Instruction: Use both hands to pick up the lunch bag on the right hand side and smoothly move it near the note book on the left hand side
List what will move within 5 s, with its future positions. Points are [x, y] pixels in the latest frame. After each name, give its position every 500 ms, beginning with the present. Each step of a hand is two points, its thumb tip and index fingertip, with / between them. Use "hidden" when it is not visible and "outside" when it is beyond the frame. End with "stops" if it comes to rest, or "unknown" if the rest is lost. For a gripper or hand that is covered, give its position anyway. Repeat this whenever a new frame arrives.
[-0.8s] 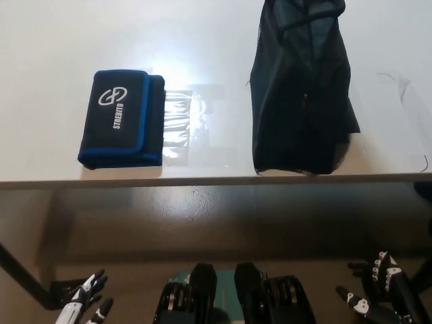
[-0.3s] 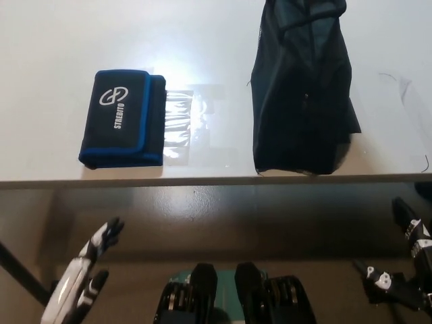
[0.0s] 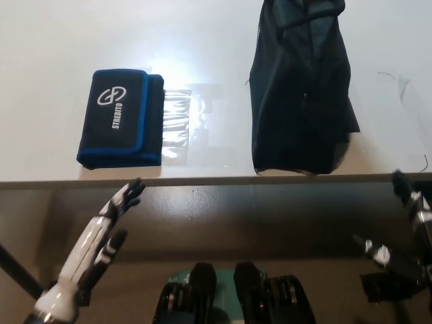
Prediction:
dark lunch bag: [302, 85] [302, 85] [304, 82] [307, 79] [308, 79] [307, 79] [305, 79] [297, 80] [262, 80] [226, 80] [199, 80]
left robot hand: [124, 231]/[139, 179] [161, 170]/[178, 137] [167, 136]/[188, 112] [172, 116]/[195, 97] [175, 117]/[196, 99] [179, 103]/[199, 86] [189, 78]/[206, 64] [200, 64]/[214, 53] [198, 57]/[211, 47] [181, 44]/[193, 34] [141, 33]/[156, 18]
right robot hand: [355, 237]/[396, 171] [338, 186]/[381, 124] [340, 154]/[381, 105] [352, 127]/[385, 94] [413, 117]/[406, 79] [431, 76]/[420, 48] [404, 38]/[391, 22] [372, 18]/[356, 8] [333, 23]/[317, 13] [293, 24]/[278, 14] [257, 18]/[242, 10]

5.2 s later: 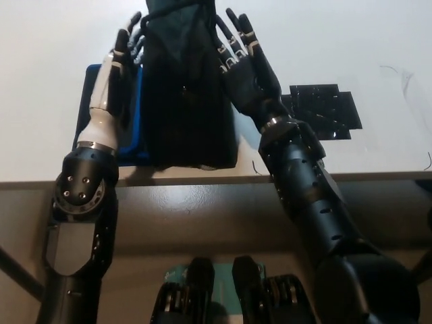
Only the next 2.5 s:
dark lunch bag: [188, 80] [192, 80] [195, 82] [196, 82] [199, 84] [199, 84]
left robot hand: [123, 30]/[140, 13] [113, 24]/[132, 2] [103, 67]/[119, 49] [79, 133]/[97, 111] [45, 212]/[63, 191] [49, 219]/[67, 199]
right robot hand: [243, 15]/[228, 9] [236, 19]/[229, 3] [326, 70]/[318, 41] [396, 166]/[400, 109] [387, 227]/[424, 173] [371, 232]/[410, 183]

